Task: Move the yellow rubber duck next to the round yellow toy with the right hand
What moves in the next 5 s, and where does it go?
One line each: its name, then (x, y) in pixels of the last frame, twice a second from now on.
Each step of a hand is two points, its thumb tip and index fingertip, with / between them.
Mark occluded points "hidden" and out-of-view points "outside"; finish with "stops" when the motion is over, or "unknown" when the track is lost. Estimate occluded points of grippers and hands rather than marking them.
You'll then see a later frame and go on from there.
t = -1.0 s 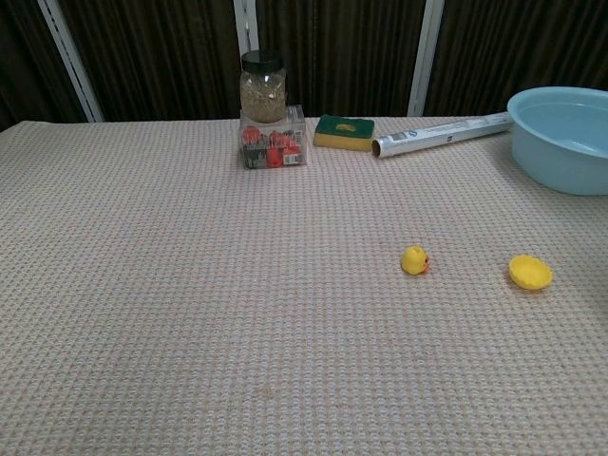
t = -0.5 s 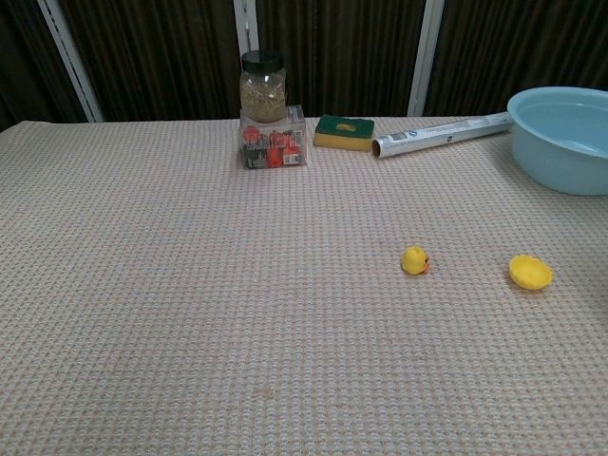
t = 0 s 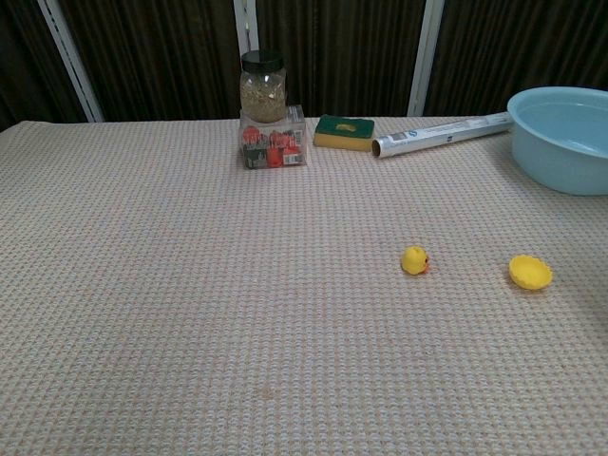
yellow rubber duck: (415, 260) (415, 260) (415, 260) (415, 260) (415, 260) (415, 260) (415, 260) (415, 260) (415, 261) (418, 262) (433, 251)
right robot hand: outside (602, 305)/(543, 211) (545, 294)/(502, 221) (501, 282)/(472, 225) (477, 278)/(454, 227) (450, 281)/(429, 233) (435, 283)/(417, 237) (427, 280)/(410, 241) (423, 281)/(410, 247) (423, 277)/(413, 247) (438, 265)/(429, 235)

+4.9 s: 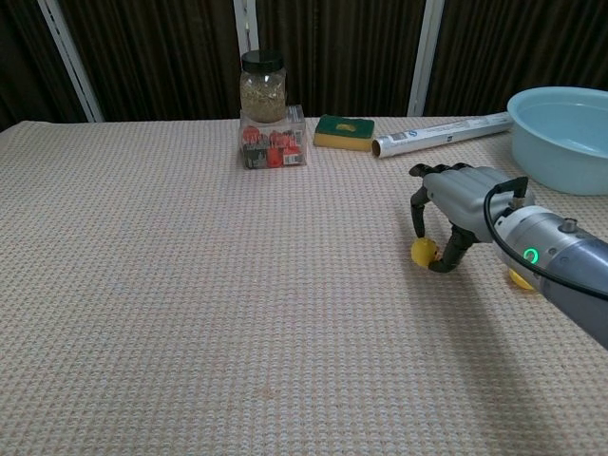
yellow rubber duck: (425, 252) (466, 246) (507, 244) (500, 267) (503, 259) (524, 263) (524, 266) (516, 262) (522, 265) (521, 265) (526, 263)
right robot hand: (429, 266)/(421, 237) (471, 261)/(462, 230) (512, 259)/(503, 227) (505, 283)/(495, 250) (508, 275)/(499, 242) (528, 277)/(520, 245) (528, 280)/(518, 248) (520, 276)/(511, 245) (525, 279)/(517, 248) (525, 279)/(517, 248) (530, 277)/(522, 246)

